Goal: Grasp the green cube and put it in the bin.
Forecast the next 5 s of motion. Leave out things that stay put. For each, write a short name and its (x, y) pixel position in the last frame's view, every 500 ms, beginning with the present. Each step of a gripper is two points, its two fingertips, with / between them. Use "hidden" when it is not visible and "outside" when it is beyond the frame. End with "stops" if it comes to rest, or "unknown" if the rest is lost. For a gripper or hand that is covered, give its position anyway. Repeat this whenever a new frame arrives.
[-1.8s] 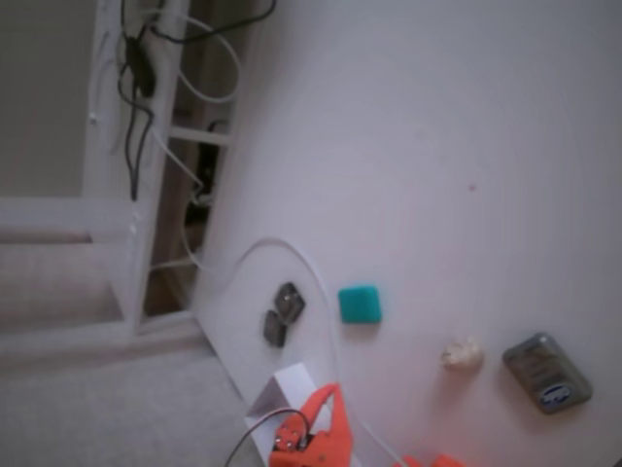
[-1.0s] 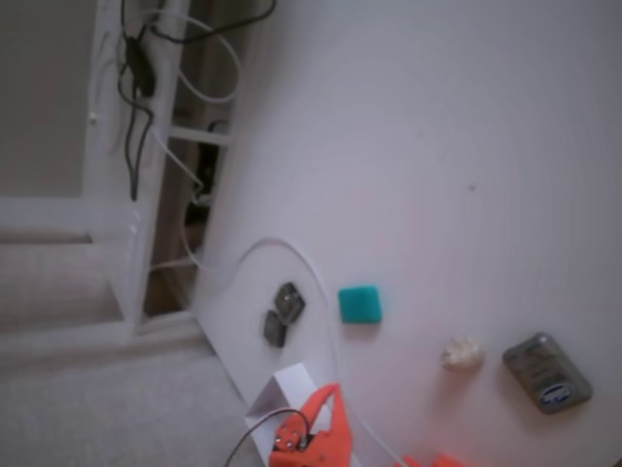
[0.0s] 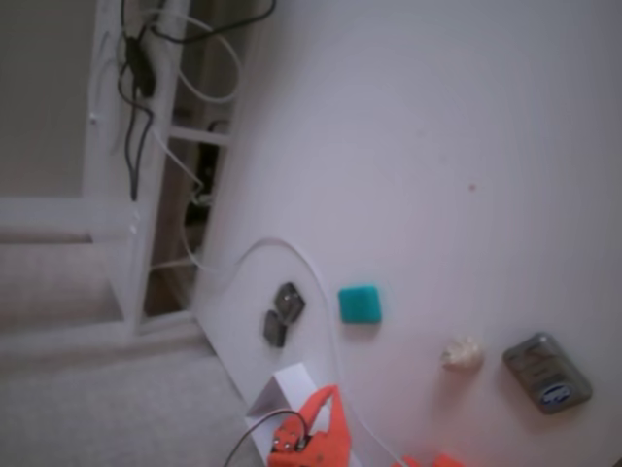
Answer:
orange gripper: (331, 387)/(336, 387) (254, 365)/(260, 365) (233, 337)/(269, 355) (243, 307)/(307, 347) (308, 277)/(364, 334) (320, 271)/(375, 327) (320, 269)/(371, 326) (324, 263)/(365, 327) (331, 264)/(364, 329) (345, 269)/(371, 335) (354, 276)/(372, 331)

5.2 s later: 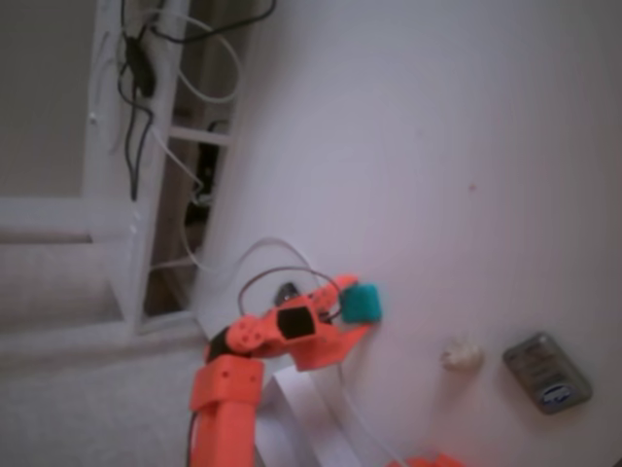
green cube: (360, 304) (361, 305) (328, 268) (259, 348) (261, 422) (288, 421) (303, 420) stops
orange gripper: (356, 278)/(369, 326) (356, 282)/(369, 327) (319, 250)/(340, 284) (249, 341)/(276, 352) (258, 420)/(276, 413) (251, 414)/(275, 399) (265, 356)/(303, 349) (255, 313)/(307, 317) (197, 393)/(241, 387) (262, 412)/(298, 415) (322, 401)/(327, 401)

